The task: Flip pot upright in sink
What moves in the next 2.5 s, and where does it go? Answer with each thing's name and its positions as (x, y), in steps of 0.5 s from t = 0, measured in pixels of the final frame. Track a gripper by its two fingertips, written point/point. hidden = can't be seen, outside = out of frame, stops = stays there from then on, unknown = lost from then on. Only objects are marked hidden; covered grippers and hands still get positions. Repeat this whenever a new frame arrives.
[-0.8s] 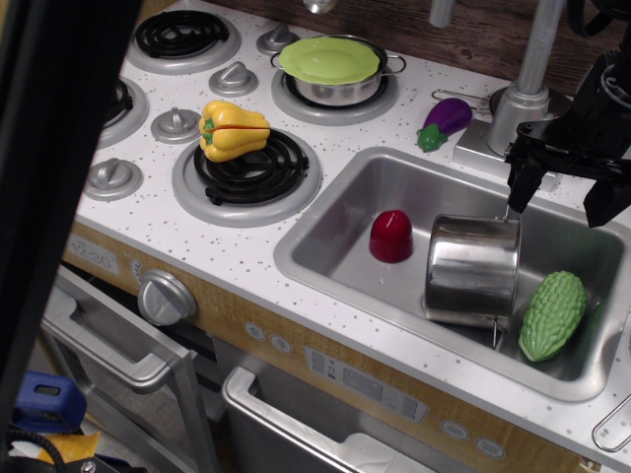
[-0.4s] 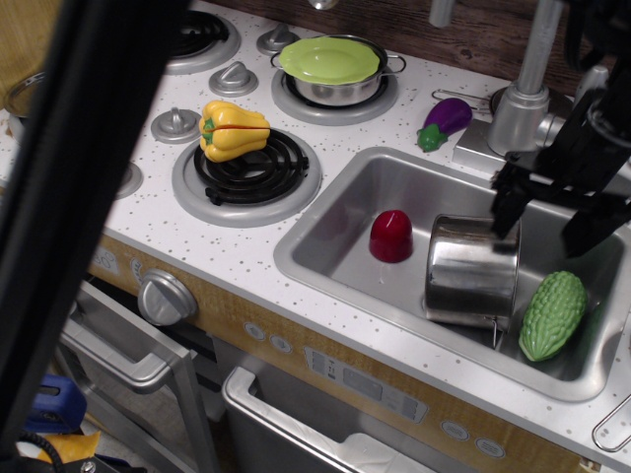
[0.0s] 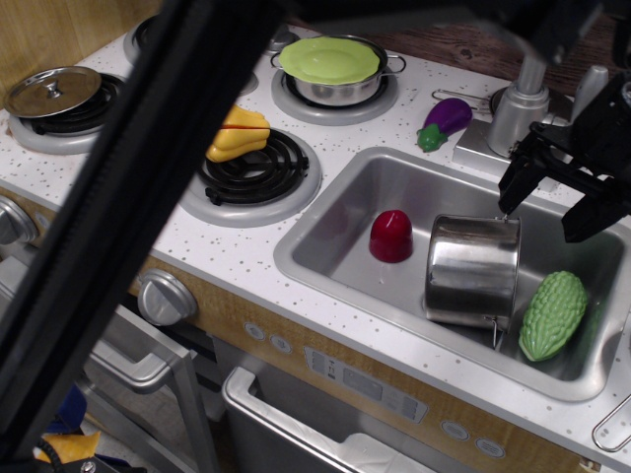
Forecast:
tall steel pot: (473, 272) (473, 272) (472, 274) (474, 278) (481, 287) (486, 295)
black robot gripper: (505, 212)/(571, 240) (478, 229)/(538, 264) (450, 247)/(507, 283) (440, 248)/(458, 260) (429, 263)/(444, 268) (415, 275)/(452, 288)

